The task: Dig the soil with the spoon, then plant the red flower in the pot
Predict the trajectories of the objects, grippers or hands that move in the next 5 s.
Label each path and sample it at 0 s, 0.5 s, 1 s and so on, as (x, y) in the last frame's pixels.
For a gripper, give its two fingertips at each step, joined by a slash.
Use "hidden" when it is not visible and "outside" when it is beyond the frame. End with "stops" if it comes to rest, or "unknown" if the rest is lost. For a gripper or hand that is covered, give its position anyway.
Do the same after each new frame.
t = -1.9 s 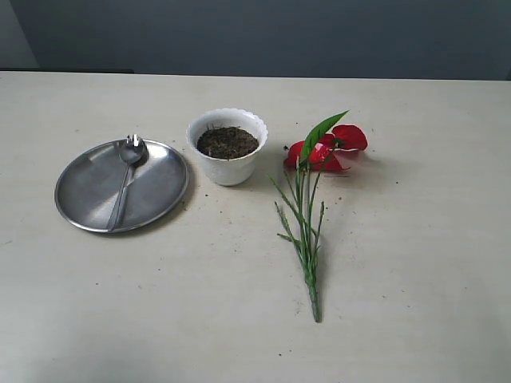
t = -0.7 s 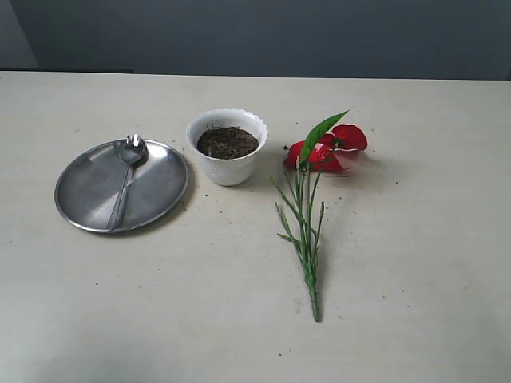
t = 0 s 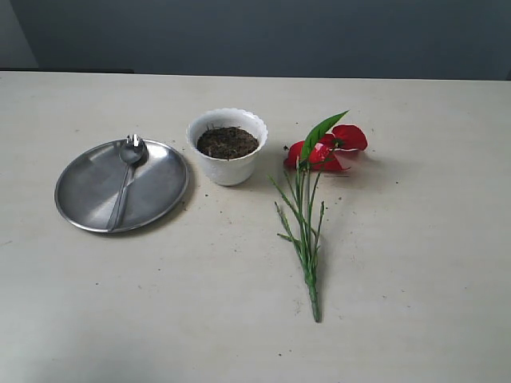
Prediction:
black robot gripper: outside outside outside outside (328, 186)/(389, 180) (314, 218)/(378, 215) (291, 203)/(360, 199) (278, 193)/(347, 190) (268, 185)/(335, 181) (257, 199)/(327, 186) (262, 210)/(329, 196)

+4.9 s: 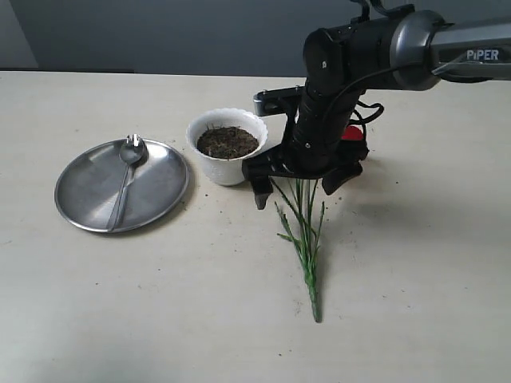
red flower with green stems: (313, 195) (313, 195) (313, 195) (313, 195) (312, 195) (311, 195) (310, 195) (309, 195) (307, 195) (303, 196) (301, 191)
black robot gripper: (261, 208)/(329, 194) (263, 218)/(329, 202) (264, 225)/(329, 210) (266, 236)/(331, 221) (273, 237)/(325, 225) (271, 236)/(321, 227) (273, 236)/(318, 227) (277, 237)/(315, 227) (282, 236)/(311, 228) (289, 234)/(306, 230) (292, 224)/(303, 222)

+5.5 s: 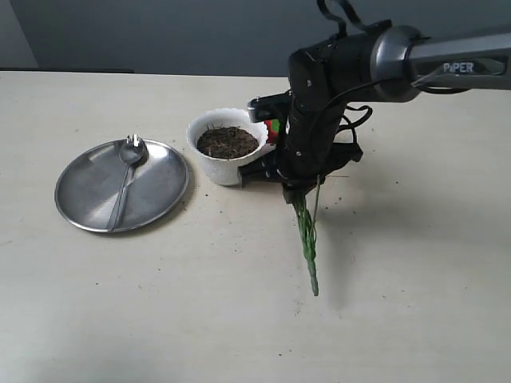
red flower with green stems: (301, 177) (344, 146) (367, 102) (383, 44) (349, 29) (316, 13) (281, 10) (259, 9) (274, 7) (252, 13) (226, 20)
black robot gripper: (289, 203)/(300, 200) (329, 167)/(340, 160) (349, 132)/(358, 122) (361, 89)/(366, 79) (326, 54)/(334, 45) (293, 17)/(303, 9) (258, 10)/(268, 3) (237, 11)/(245, 3) (254, 8)/(260, 2) (229, 24)/(233, 16) (197, 46)/(200, 38)

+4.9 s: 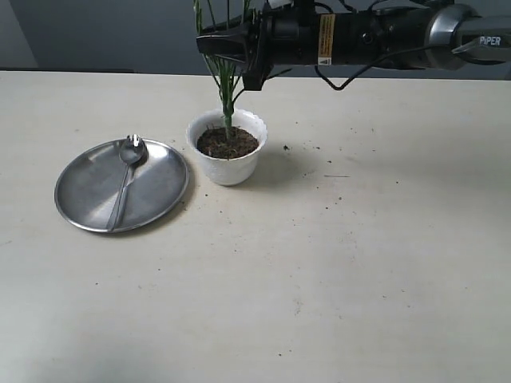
red flower with green stems: (226, 20) (227, 21) (225, 25) (225, 28) (224, 31) (223, 36) (226, 38) (229, 40) (229, 42) (236, 43) (240, 47)
white pot of soil: (228, 147) (228, 147) (228, 147) (228, 147) (228, 147) (228, 147) (231, 149) (233, 151) (233, 151) (236, 152) (238, 154)
black robot gripper: (197, 45)/(200, 37) (196, 46)/(200, 38) (196, 56)/(200, 48) (196, 61)/(200, 53) (196, 67)/(200, 60) (196, 78)/(200, 70) (200, 80)/(204, 72) (203, 83)/(207, 75) (203, 86)/(207, 78) (211, 86)/(215, 79) (216, 90)/(220, 83)

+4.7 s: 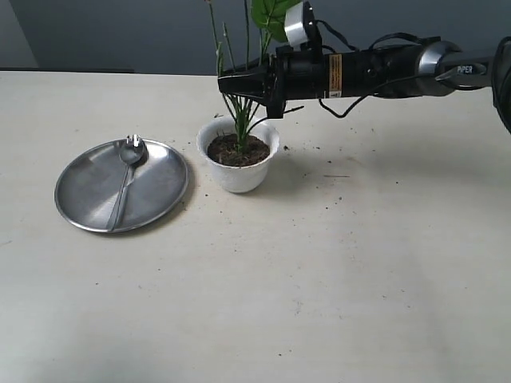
red flower with green stems: (242, 43) (240, 49) (236, 57) (237, 60) stops
black robot gripper: (219, 85)/(222, 77) (215, 94)/(218, 86) (213, 105)/(216, 97) (213, 107)/(216, 99) (213, 107)/(216, 99) (213, 109)/(216, 101) (213, 109)/(216, 101) (213, 111)/(216, 102) (213, 116)/(216, 106) (213, 122)/(216, 111) (213, 128)/(216, 117)

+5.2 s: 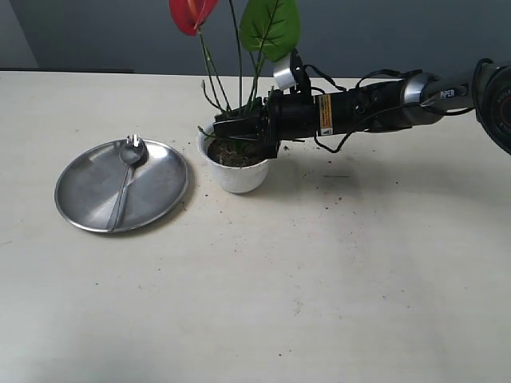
red flower with green stems: (238, 64) (238, 64) (239, 64) (239, 62) (242, 61) (246, 59) (246, 59) (250, 57) (253, 54) stops
white pot of soil: (238, 154) (238, 154) (238, 154) (238, 154) (238, 154) (238, 154) (238, 154) (239, 153) (242, 150) (245, 149) (256, 143)
black robot gripper: (213, 130)/(216, 119) (213, 130)/(216, 119) (213, 130)/(216, 119) (213, 133)/(217, 119) (213, 134)/(218, 118) (213, 138)/(220, 117) (213, 140)/(221, 118) (216, 138)/(225, 116) (219, 136)/(228, 114) (222, 136)/(232, 113) (230, 131)/(239, 108)

